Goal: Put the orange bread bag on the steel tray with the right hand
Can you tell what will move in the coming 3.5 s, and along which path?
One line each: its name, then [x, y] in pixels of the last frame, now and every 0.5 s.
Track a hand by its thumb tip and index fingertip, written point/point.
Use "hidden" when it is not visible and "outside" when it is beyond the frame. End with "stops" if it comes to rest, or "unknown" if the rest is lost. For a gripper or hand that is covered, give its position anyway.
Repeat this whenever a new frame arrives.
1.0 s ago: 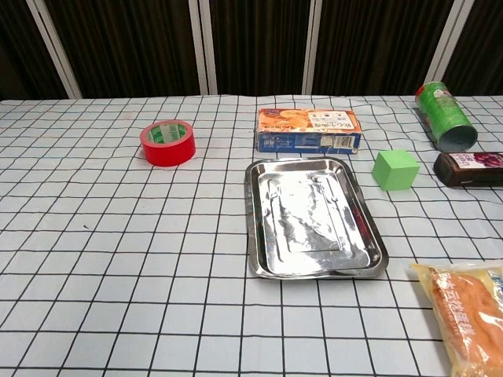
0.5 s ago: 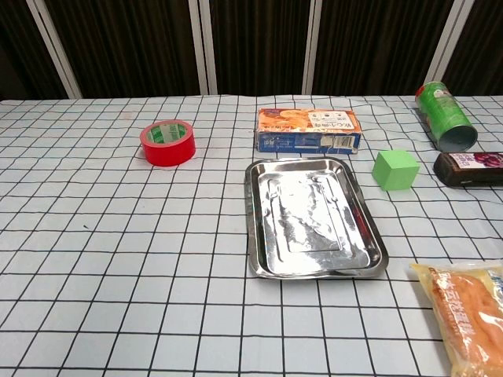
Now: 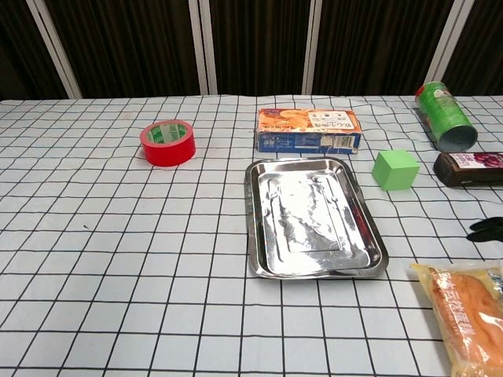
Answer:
orange bread bag: [474, 320] [479, 327] [492, 347] [438, 279] [355, 231] [304, 215] [301, 219] [299, 221]
right robot hand: [501, 314]/[467, 237] [501, 368]/[415, 280] [501, 375]/[465, 343] [444, 306]/[412, 268] [345, 254]/[325, 217] [304, 221]/[281, 177] [336, 197]/[295, 130] outside

